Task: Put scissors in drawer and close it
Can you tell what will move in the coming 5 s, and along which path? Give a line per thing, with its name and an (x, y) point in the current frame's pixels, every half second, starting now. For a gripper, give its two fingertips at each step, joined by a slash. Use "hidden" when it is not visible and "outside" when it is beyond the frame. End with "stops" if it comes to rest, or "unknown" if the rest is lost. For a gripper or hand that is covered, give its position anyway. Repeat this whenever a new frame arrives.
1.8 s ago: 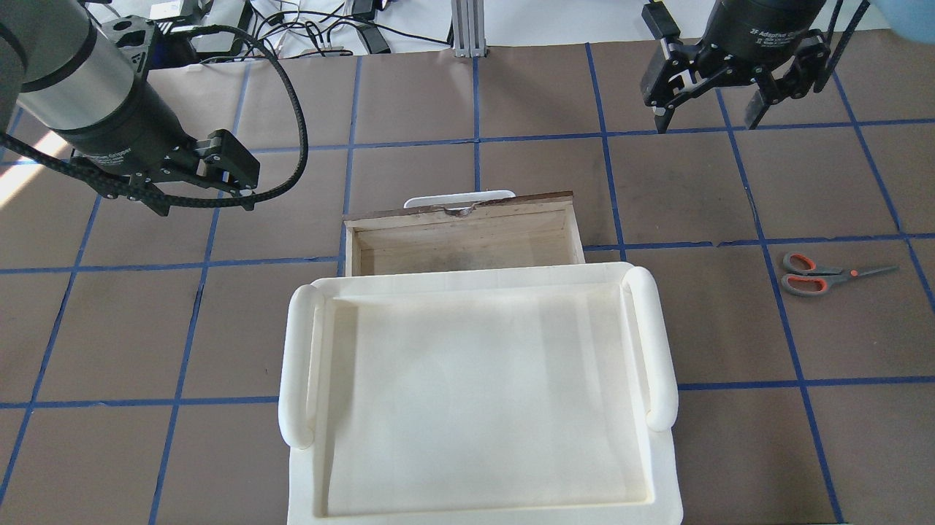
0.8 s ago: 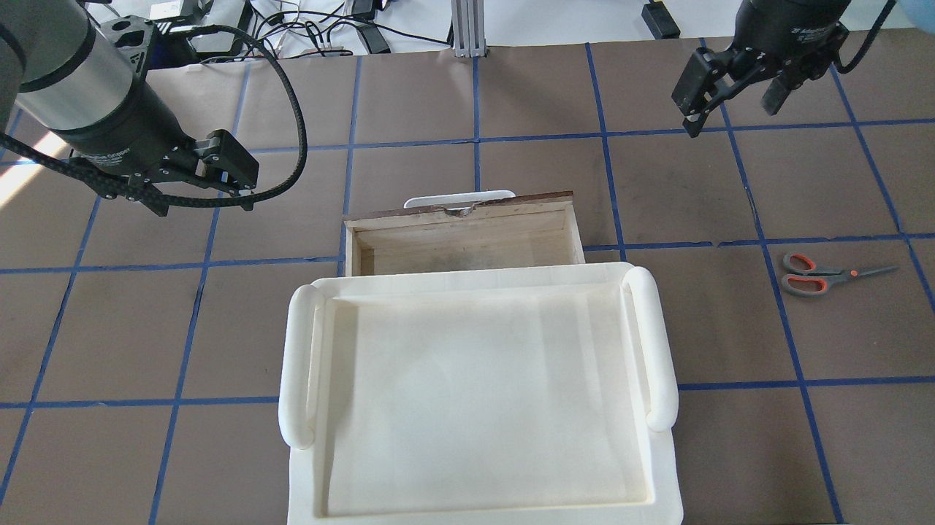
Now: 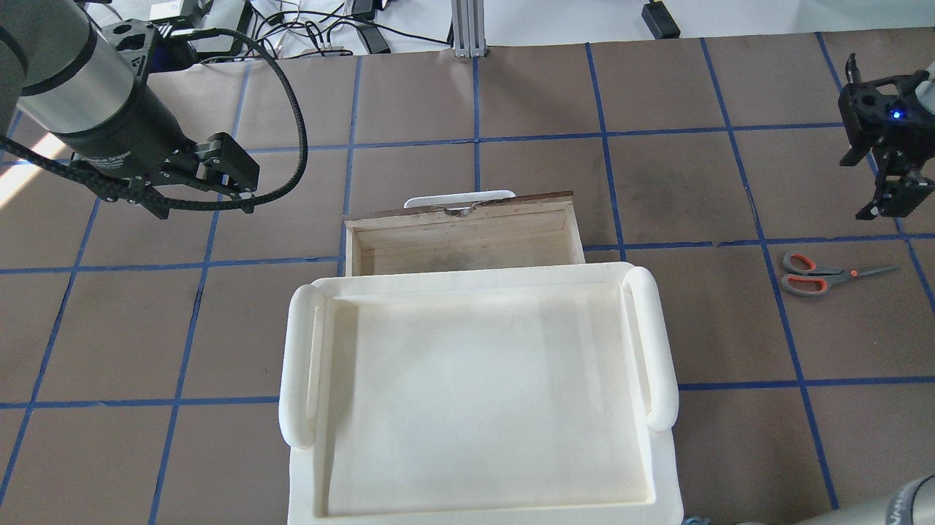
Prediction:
orange and grey scissors: (830, 274) (830, 274) (830, 274) (830, 274) (830, 274) (831, 276) (834, 275) (844, 264) (864, 196) (714, 173) (554, 201)
robot's right gripper: (860, 213)/(847, 164) (884, 262)/(853, 216) (862, 286)/(835, 240) (850, 299)/(824, 253) (847, 298)/(824, 256) (841, 290)/(827, 263) (837, 284)/(829, 268) (852, 270)/(844, 254) (881, 208)/(874, 190) (729, 175)/(726, 155) (537, 222)/(538, 201)

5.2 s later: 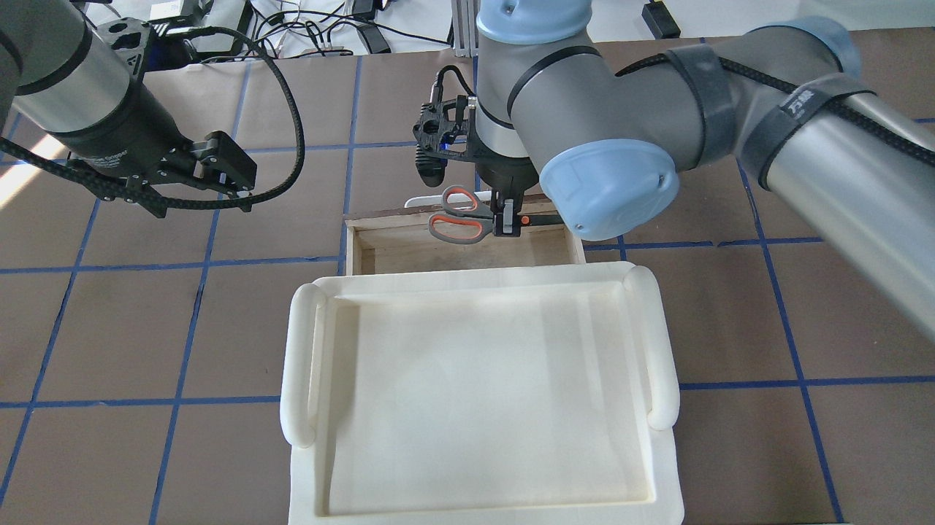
orange and grey scissors: (495, 219) (463, 240) (452, 253) (456, 264) (454, 265) stops
robot's left gripper: (168, 210)/(246, 205) (167, 210)/(246, 205) (164, 209)/(244, 205) (167, 206)/(246, 202) (164, 209)/(242, 203) (151, 210)/(230, 203) (137, 210)/(218, 206) (137, 210)/(217, 206) (139, 207)/(219, 203) (141, 204)/(220, 199) (180, 183)/(254, 170)
robot's right gripper: (500, 234)/(501, 213) (470, 254)/(471, 233) (460, 271)/(461, 250) (462, 282)/(463, 263) (461, 281)/(462, 262) (460, 282)/(461, 263) (460, 285)/(461, 266) (456, 296)/(460, 254) (454, 284)/(460, 226) (500, 230)/(511, 171) (626, 178)/(658, 124)

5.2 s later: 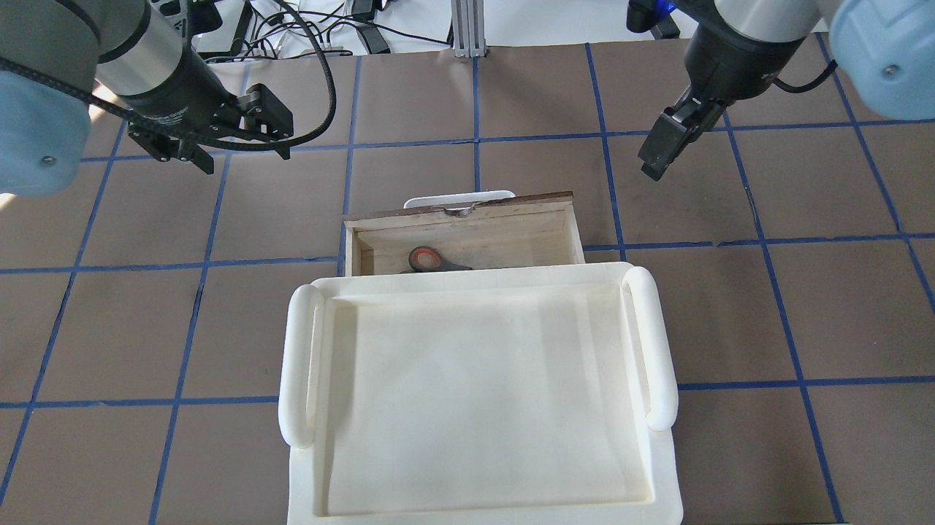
wooden drawer with white handle: (463, 245) (463, 245) (463, 245) (463, 245) (463, 245) (463, 246) (466, 252) (467, 264) (468, 278) (469, 293) (470, 309)
robot's left gripper: (213, 167)/(283, 153) (289, 144)/(354, 130) (358, 159)/(415, 143) (388, 184)/(441, 168) (399, 200)/(451, 186) (400, 211)/(453, 197) (403, 220)/(457, 206) (405, 230)/(460, 217) (408, 244)/(464, 232) (412, 263)/(469, 253) (410, 278)/(468, 269)
robot's right gripper: (650, 174)/(698, 128) (659, 167)/(734, 143) (662, 152)/(746, 144) (673, 155)/(760, 150) stops

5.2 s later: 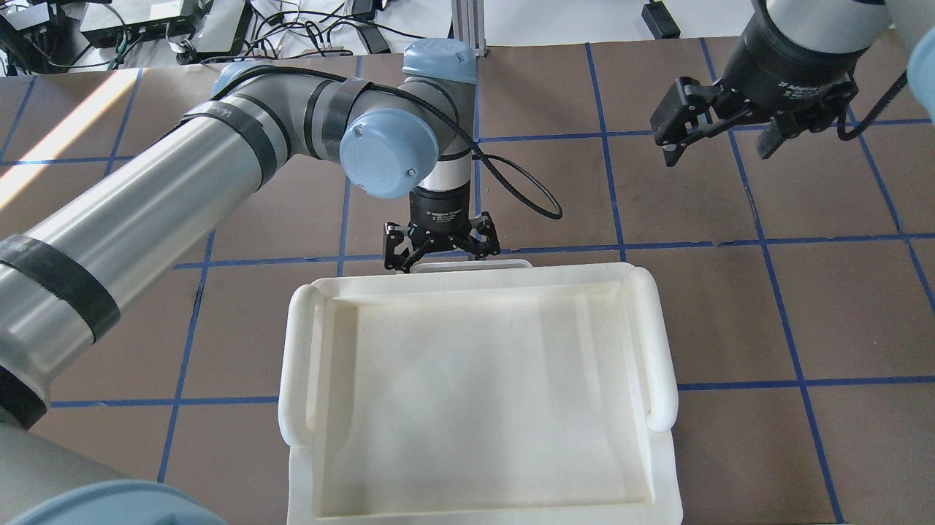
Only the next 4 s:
robot's left gripper: (407, 285)/(465, 277) (407, 299)/(466, 293) (407, 302)/(466, 297) (403, 248)/(462, 239) (359, 172)/(420, 164) (283, 120)/(348, 117) (199, 112)/(270, 113) (159, 143)/(233, 140) (150, 147)/(224, 144)

